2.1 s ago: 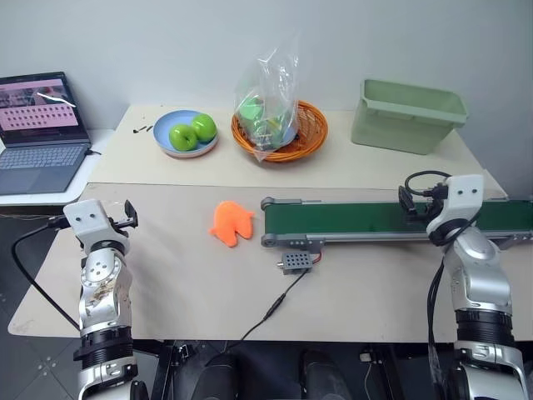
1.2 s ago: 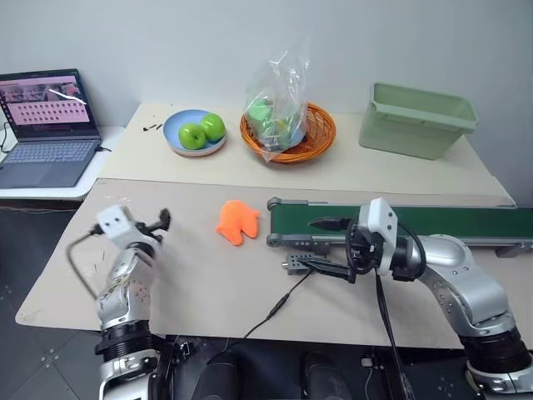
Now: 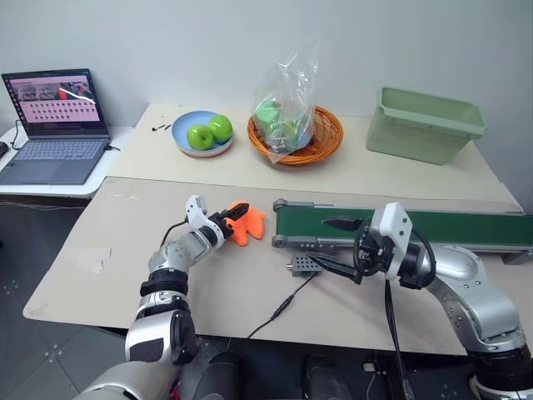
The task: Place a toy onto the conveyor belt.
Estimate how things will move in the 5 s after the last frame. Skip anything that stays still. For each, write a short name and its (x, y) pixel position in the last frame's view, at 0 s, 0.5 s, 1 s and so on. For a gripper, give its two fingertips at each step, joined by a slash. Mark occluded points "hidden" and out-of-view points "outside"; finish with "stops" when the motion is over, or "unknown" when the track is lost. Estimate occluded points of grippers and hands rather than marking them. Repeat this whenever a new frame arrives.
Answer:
orange plush fish toy: (245, 221) (251, 224) (219, 206) (252, 181) (279, 204) (285, 205) (282, 206) (280, 216) (288, 216) (286, 215) (264, 216)
left gripper: (249, 204)/(228, 223) (247, 219)/(238, 227) (226, 214)/(213, 202) (258, 189)/(255, 180) (284, 214)/(287, 202) (292, 213)/(296, 196) (288, 219)/(294, 193) (284, 229)/(293, 201) (290, 232)/(303, 202) (286, 233)/(301, 205) (256, 238)/(265, 217)
right gripper: (306, 254)/(321, 221) (306, 252)/(322, 218) (306, 251)/(324, 219) (312, 255)/(328, 224) (316, 254)/(333, 225) (314, 251)/(334, 222) (313, 248)/(332, 219) (312, 246)/(331, 217) stops

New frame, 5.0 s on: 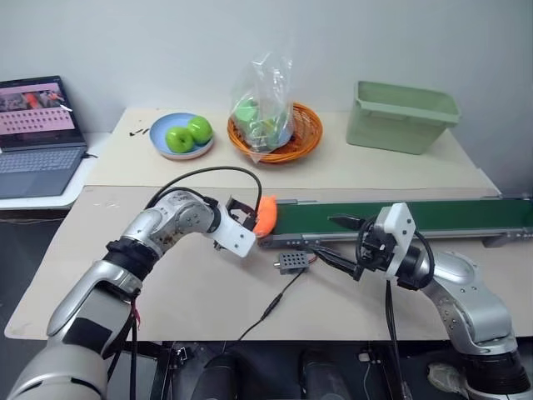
orange plush fish toy: (264, 216) (251, 236) (242, 247) (233, 244) (228, 243) (227, 243) (228, 243) (240, 233) (249, 225) (253, 224) (255, 224)
left gripper: (256, 238)/(265, 217) (240, 254)/(253, 226) (230, 253)/(236, 221) (219, 232)/(205, 204) (219, 217)/(191, 204) (230, 230)/(208, 229) (208, 242)/(190, 244) (234, 237)/(221, 243) (246, 225)/(234, 232) (243, 226)/(235, 232) (247, 228)/(239, 232)
right gripper: (306, 245)/(327, 218) (308, 246)/(327, 218) (309, 248)/(328, 220) (310, 250)/(328, 222) (309, 250)/(327, 221) (311, 254)/(329, 226) (314, 255)/(331, 226) stops

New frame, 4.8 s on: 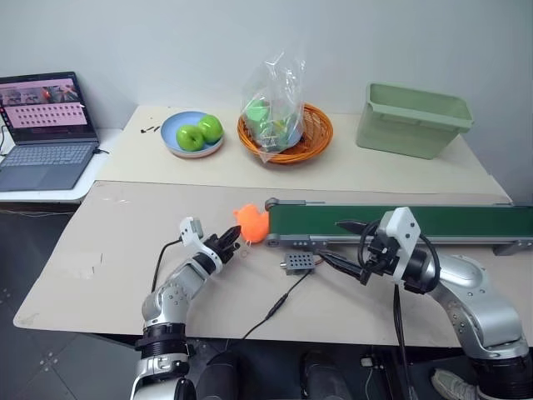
orange plush fish toy: (253, 223) (258, 225) (261, 226) (262, 227) (257, 226) (242, 221) (271, 219) (297, 217) (322, 216) (348, 215) (380, 215)
left gripper: (242, 226)/(234, 232) (254, 230)/(247, 233) (270, 221)/(256, 230) (271, 221)/(259, 229) (260, 225)/(252, 226) (245, 232)/(236, 221) (271, 231)/(269, 222) (294, 230)/(298, 221) (282, 235)/(281, 217) (270, 241)/(264, 213) (259, 230)/(248, 196)
right gripper: (316, 252)/(335, 223) (316, 252)/(335, 223) (317, 251)/(335, 223) (317, 250)/(335, 222) (317, 249)/(335, 221) (316, 248)/(335, 219) (316, 248)/(335, 220) (316, 248)/(336, 221) (320, 247)/(340, 220) (324, 247)/(344, 219) (330, 244)/(351, 217)

